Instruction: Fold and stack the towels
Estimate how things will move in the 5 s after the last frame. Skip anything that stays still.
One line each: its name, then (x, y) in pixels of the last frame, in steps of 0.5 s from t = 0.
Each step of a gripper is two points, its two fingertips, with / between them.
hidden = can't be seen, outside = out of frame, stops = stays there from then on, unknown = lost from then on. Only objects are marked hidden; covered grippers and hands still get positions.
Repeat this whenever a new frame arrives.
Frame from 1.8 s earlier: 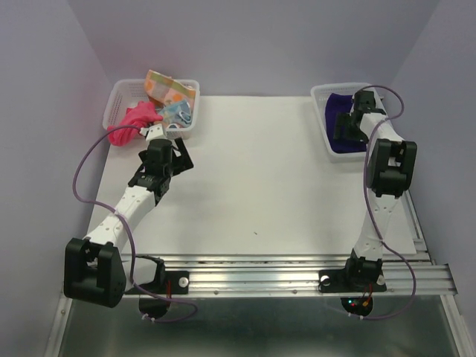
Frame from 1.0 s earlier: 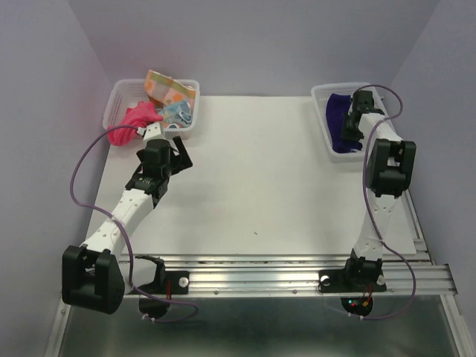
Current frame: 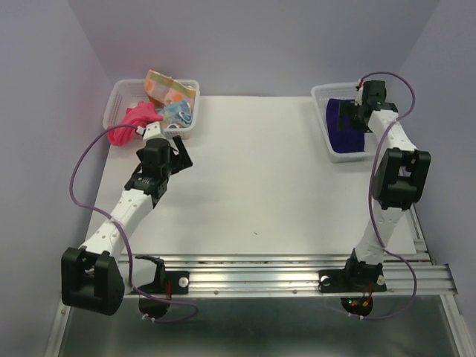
pink towel: (133, 123) (135, 122) (139, 119) (141, 117) (140, 108) (171, 91) (248, 129) (287, 193) (287, 192) (281, 187) (272, 179)
robot's left gripper: (162, 163)/(186, 155) (123, 129)/(142, 113) (117, 134)/(132, 118) (128, 123)/(129, 121) (126, 111)/(126, 111) (133, 69)/(133, 69) (239, 73)/(239, 73) (191, 177)/(213, 168) (240, 201)/(261, 200) (253, 185)/(273, 182) (232, 154)/(252, 150)
robot's right gripper: (342, 130)/(366, 131) (346, 109)/(371, 115) (347, 125)/(371, 133) (343, 130)/(365, 139) (340, 132)/(361, 140) (338, 132)/(360, 140) (342, 140)/(364, 148) (334, 151)/(356, 159) (300, 185)/(322, 190) (296, 195)/(318, 201) (295, 185)/(317, 192)

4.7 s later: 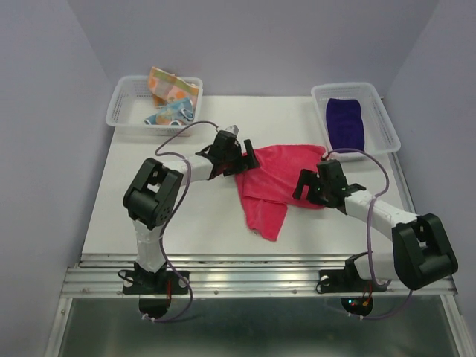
pink towel: (277, 183) (269, 177) (269, 177) (269, 177) (269, 177) (269, 178) (267, 182) (266, 185) (266, 185) (265, 183) (266, 180)
robot's left gripper: (240, 170)/(260, 165) (220, 136)/(240, 131) (282, 165)/(302, 175) (300, 200)/(317, 214) (302, 198)/(317, 210) (308, 204)/(308, 204) (276, 220)/(276, 220) (268, 223)/(268, 223) (267, 223)/(267, 223) (266, 219)/(266, 219) (263, 154)/(263, 154)
robot's right gripper: (294, 194)/(316, 200) (300, 180)/(322, 188) (323, 179)/(346, 191) (336, 175)/(359, 189) (335, 176)/(359, 190) (335, 176)/(359, 190) (320, 177)/(343, 188) (319, 183)/(338, 193) (316, 187)/(326, 192) (318, 188)/(318, 188) (321, 141)/(321, 141)

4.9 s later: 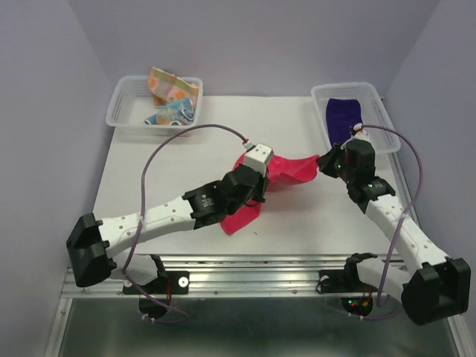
pink towel: (264, 183) (272, 169) (280, 155) (277, 169) (271, 179) (260, 172) (255, 167) (254, 174) (254, 181) (254, 185) (254, 190)
robot's left gripper: (268, 180)/(268, 180) (249, 110)/(249, 110) (235, 131)/(235, 131) (233, 146)/(233, 146) (237, 113)/(237, 113) (229, 91)/(229, 91) (228, 96)/(228, 96) (226, 120)/(226, 120) (223, 132)/(223, 132) (222, 158)/(222, 158) (224, 179)/(224, 179)
robot's right gripper: (319, 158)/(319, 158) (337, 96)/(337, 96) (363, 82)/(363, 82) (380, 97)/(380, 97) (343, 94)/(343, 94) (312, 93)/(312, 93) (297, 94)/(297, 94) (295, 107)/(295, 107) (295, 133)/(295, 133) (297, 148)/(297, 148) (301, 171)/(301, 171)

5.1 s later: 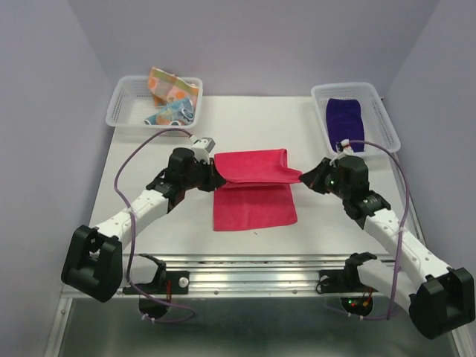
robot's left gripper: (225, 180)/(225, 180) (229, 186)/(229, 186) (227, 196)/(227, 196) (224, 208)/(224, 208) (223, 186)/(223, 186) (220, 216)/(225, 216) (209, 217)/(233, 217) (204, 175)/(227, 171) (204, 166)/(222, 163) (209, 162)/(220, 160) (217, 161)/(217, 161)
robot's right gripper: (301, 176)/(301, 176) (301, 190)/(301, 190) (299, 200)/(299, 200) (295, 213)/(295, 213) (294, 205)/(294, 205) (293, 209)/(293, 209) (287, 211)/(303, 217) (283, 181)/(303, 187) (278, 160)/(297, 163) (278, 158)/(294, 161) (279, 157)/(290, 159)

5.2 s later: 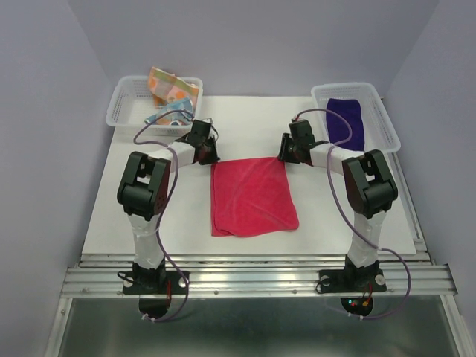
pink towel: (253, 197) (253, 198) (253, 200) (253, 205) (254, 210) (254, 213) (254, 213) (254, 213) (254, 213) (256, 210) (276, 195)
robot's left gripper: (217, 161)/(217, 161) (217, 156)/(217, 156) (218, 166)/(218, 166) (216, 190)/(216, 190) (215, 203)/(215, 203) (215, 217)/(215, 217) (208, 230)/(223, 222) (203, 224)/(221, 216) (201, 216)/(220, 209) (199, 213)/(218, 206) (193, 202)/(213, 194)
robot's right gripper: (279, 157)/(286, 158) (282, 156)/(282, 156) (283, 163)/(283, 163) (291, 187)/(291, 187) (294, 198)/(294, 198) (295, 211)/(295, 211) (289, 217)/(302, 221) (289, 207)/(306, 212) (282, 214)/(298, 216) (286, 209)/(287, 209) (301, 173)/(302, 172)

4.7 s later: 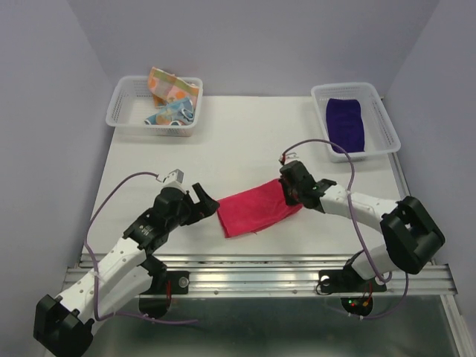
pink towel: (258, 208) (289, 187) (321, 180) (352, 175) (374, 166) (373, 147) (366, 136) (354, 130) (349, 128) stops
robot's left gripper: (198, 211)/(218, 204) (190, 198)/(210, 190) (185, 195)/(207, 186) (172, 177)/(195, 166) (165, 169)/(189, 157) (164, 169)/(188, 157) (164, 166)/(187, 153) (163, 167)/(187, 153) (163, 168)/(187, 156) (168, 166)/(191, 155) (158, 158)/(181, 144)
robot's right gripper: (289, 195)/(290, 195) (313, 169)/(314, 168) (342, 158)/(343, 157) (374, 157)/(374, 155) (383, 129)/(384, 128) (380, 108)/(381, 106) (361, 108)/(362, 106) (354, 108)/(355, 107) (352, 103)/(353, 102) (346, 101)/(365, 86) (346, 91)/(370, 79)

